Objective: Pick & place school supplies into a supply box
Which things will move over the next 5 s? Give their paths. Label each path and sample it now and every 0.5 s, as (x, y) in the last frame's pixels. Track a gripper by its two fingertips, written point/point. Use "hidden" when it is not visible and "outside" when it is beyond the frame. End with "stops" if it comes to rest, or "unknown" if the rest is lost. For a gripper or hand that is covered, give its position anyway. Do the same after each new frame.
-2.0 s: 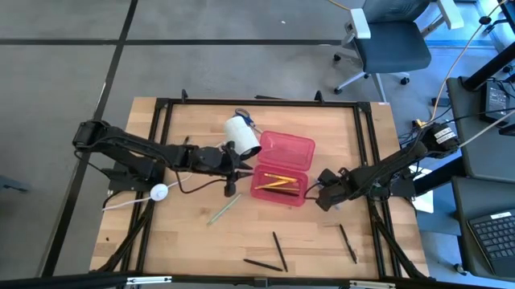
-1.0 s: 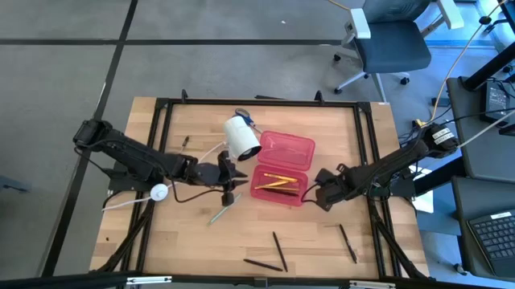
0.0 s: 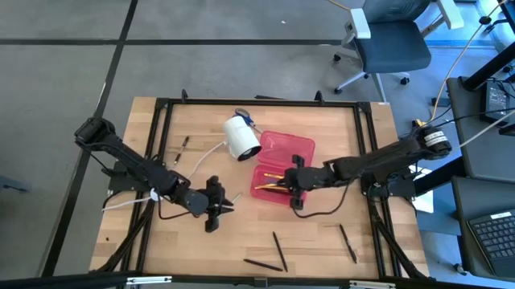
light green pen: (224, 209) (224, 209) (224, 209) (224, 209) (224, 209) (224, 209) (224, 209) (224, 209) (224, 209) (225, 205) (255, 196)
robot's left gripper: (234, 206)/(234, 210) (231, 206)/(232, 210) (232, 208)/(233, 212) (232, 206)/(233, 213) (228, 209)/(230, 216) (221, 208)/(224, 213) (218, 212)/(221, 217) (216, 214)/(216, 214) (216, 214)/(216, 214) (220, 210)/(220, 211) (243, 197)/(243, 197)
robot's right gripper: (277, 185)/(278, 183) (277, 188)/(277, 186) (278, 190)/(278, 188) (278, 191)/(278, 187) (278, 191)/(278, 187) (278, 191)/(278, 187) (278, 189)/(278, 184) (277, 187)/(278, 183) (276, 188)/(276, 183) (285, 195)/(285, 190) (303, 201)/(305, 196)

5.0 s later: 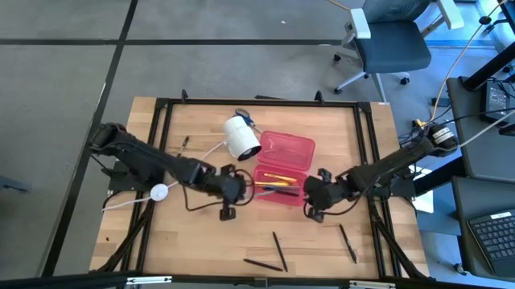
light green pen: (255, 196) (280, 185) stops
robot's left gripper: (243, 197)/(243, 197) (268, 183)/(268, 183) (271, 186)/(271, 187) (271, 187)/(271, 188) (271, 186)/(270, 189) (273, 185)/(272, 189) (273, 185)/(272, 189) (273, 185)/(272, 189) (273, 185)/(272, 189) (276, 181)/(276, 186) (267, 180)/(266, 184)
robot's right gripper: (303, 201)/(305, 196) (325, 216)/(327, 212) (331, 224)/(333, 220) (337, 230)/(341, 227) (340, 233)/(344, 230) (340, 232)/(344, 230) (341, 233)/(345, 230) (344, 234)/(348, 231) (345, 230)/(346, 229) (344, 229)/(345, 228) (345, 226)/(347, 225)

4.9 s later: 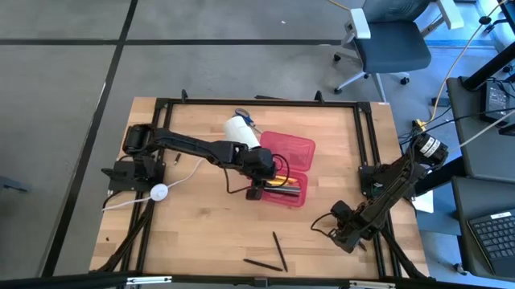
black pen: (352, 237) hidden hidden hidden (278, 186) stops
robot's left gripper: (271, 180)/(271, 185) (247, 181)/(247, 185) (229, 179)/(229, 183) (207, 167)/(210, 170) (201, 159)/(204, 162) (198, 149)/(201, 152) (186, 146)/(190, 149) (189, 142)/(193, 144) (186, 140)/(195, 144) (183, 137)/(193, 140) (181, 142)/(190, 145)
robot's right gripper: (344, 227)/(346, 225) (332, 222)/(334, 221) (305, 201)/(305, 198) (278, 188)/(278, 186) (272, 186)/(272, 183) (271, 189)/(271, 187) stops

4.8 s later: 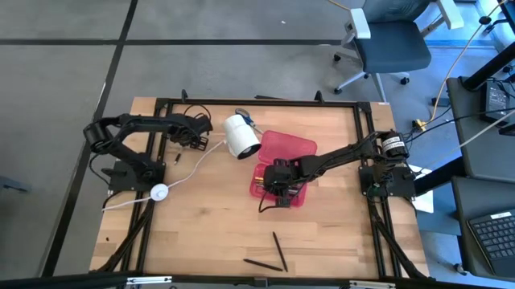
black pen with pale band: (181, 151) (181, 151) (181, 151) (184, 151) (184, 155) (185, 162) (209, 169) (239, 175) (268, 182) (277, 188) (277, 191)
robot's left gripper: (182, 140)/(191, 143) (182, 143)/(191, 146) (186, 146)/(191, 148) (189, 148)/(191, 149) (190, 150)/(191, 151) (192, 152)/(192, 152) (215, 159)/(216, 159) (246, 173)/(246, 174) (278, 179)/(278, 180) (279, 183)/(279, 184) (280, 183)/(279, 185)
robot's right gripper: (272, 191)/(272, 185) (272, 191)/(272, 185) (274, 194)/(273, 187) (274, 195)/(274, 188) (274, 198)/(273, 192) (288, 202)/(288, 195) (301, 219)/(300, 211) (298, 235)/(297, 228) (308, 241)/(308, 234) stops

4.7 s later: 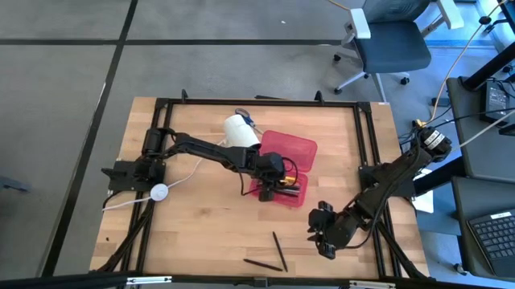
robot's left gripper: (279, 183)/(279, 185) (280, 183)/(279, 185) (279, 182)/(279, 187) (275, 175)/(274, 182) (251, 185)/(249, 192) (240, 192)/(238, 198) stops
robot's right gripper: (308, 240)/(308, 233) (302, 236)/(303, 229) (293, 230)/(295, 223) (279, 241)/(281, 235) (274, 243)/(278, 237) (274, 249)/(279, 245) (276, 249)/(281, 245) (278, 250)/(283, 246) (283, 248)/(288, 244) (288, 246)/(290, 245) (288, 245)/(290, 244)

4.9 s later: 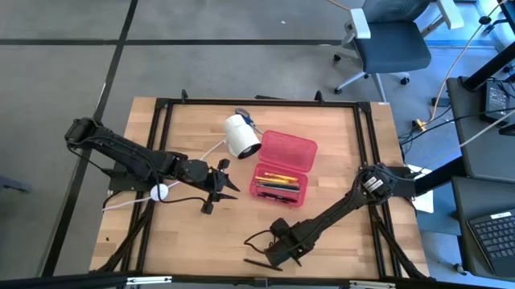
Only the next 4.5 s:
slim black pen: (288, 251) hidden hidden hidden hidden hidden (282, 186) stops
robot's left gripper: (240, 192)/(237, 198) (239, 192)/(237, 198) (239, 192)/(237, 198) (238, 192)/(236, 198) (237, 192)/(235, 198) (237, 191)/(236, 197) (243, 209)/(241, 215) (253, 227)/(250, 234) (252, 250)/(250, 257) (253, 258)/(251, 264)
robot's right gripper: (288, 245)/(290, 244) (286, 242)/(288, 240) (287, 213)/(289, 211) (280, 194)/(281, 191) (279, 187)/(279, 185) (280, 188)/(280, 186) (282, 189)/(282, 185) (279, 191)/(280, 182) (281, 191)/(284, 182) (286, 208)/(289, 198)

